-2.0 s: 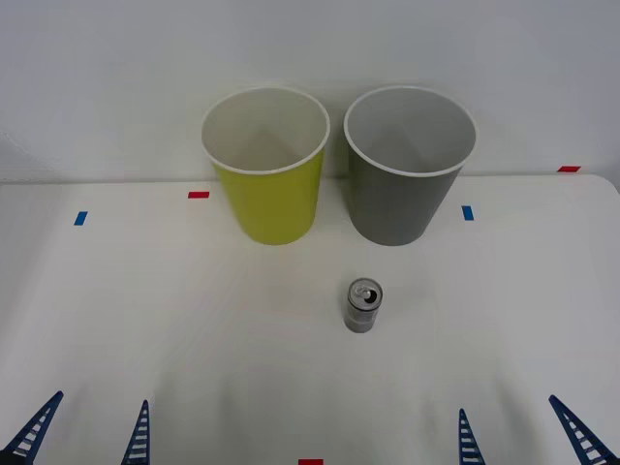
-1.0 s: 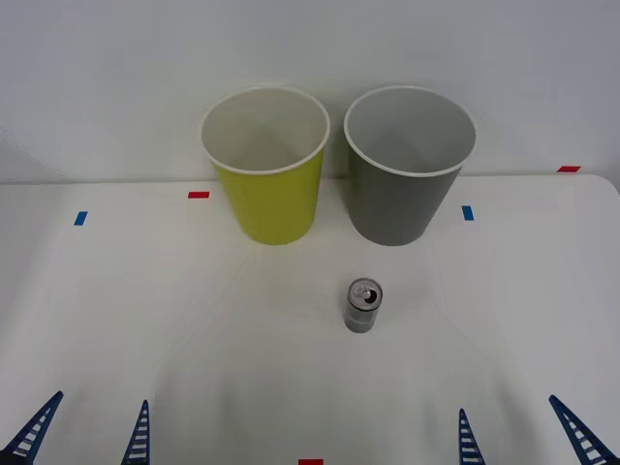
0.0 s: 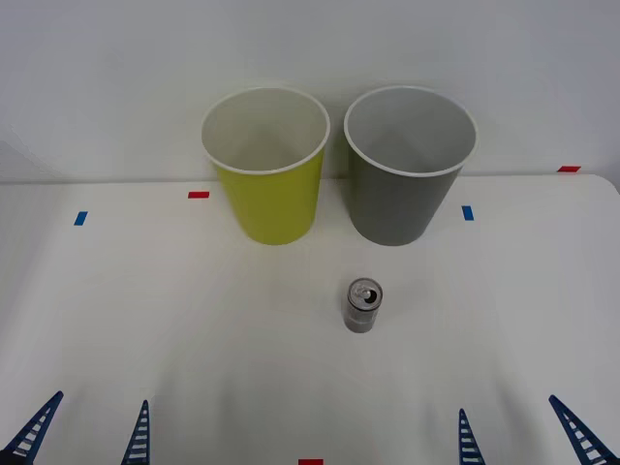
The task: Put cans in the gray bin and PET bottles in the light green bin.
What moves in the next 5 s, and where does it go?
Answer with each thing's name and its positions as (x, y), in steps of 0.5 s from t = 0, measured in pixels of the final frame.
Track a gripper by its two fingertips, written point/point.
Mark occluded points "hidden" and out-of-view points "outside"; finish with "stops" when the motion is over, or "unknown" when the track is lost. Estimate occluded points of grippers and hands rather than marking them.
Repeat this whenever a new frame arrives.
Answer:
robot's right gripper: (466, 413)/(550, 400) (466, 413)/(550, 400) (466, 413)/(550, 400) (466, 413)/(550, 400) (466, 413)/(550, 400) (466, 413)/(550, 400) (466, 413)/(550, 400) (454, 422)/(536, 409) (396, 405)/(469, 381) (349, 364)/(413, 337) (338, 325)/(398, 304)

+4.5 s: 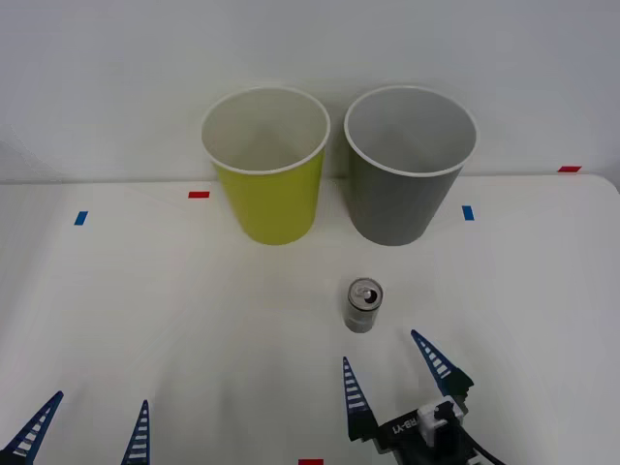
silver Pepsi can: (363, 305) (363, 305) (363, 305) (371, 303) (378, 293) (390, 274) (406, 234) (414, 167) (422, 105) (421, 88) (419, 73)
robot's right gripper: (348, 361)/(411, 335) (338, 323)/(397, 302) (335, 303)/(393, 283) (355, 291)/(378, 284) (370, 281)/(370, 281) (382, 260)/(383, 260) (400, 215)/(401, 215) (406, 142)/(407, 142) (409, 83)/(411, 83) (414, 59)/(415, 58) (404, 53)/(417, 51)

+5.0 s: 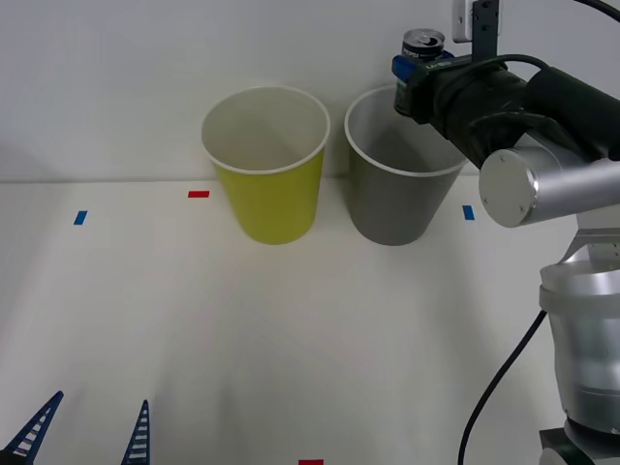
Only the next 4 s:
robot's right gripper: (404, 53)/(417, 51) (368, 57)/(436, 42) (394, 136)/(468, 115) (430, 212)/(508, 195) (439, 245)/(516, 229) (447, 259)/(527, 245) (464, 352)/(546, 342) (471, 411)/(555, 402) (486, 420)/(571, 415)

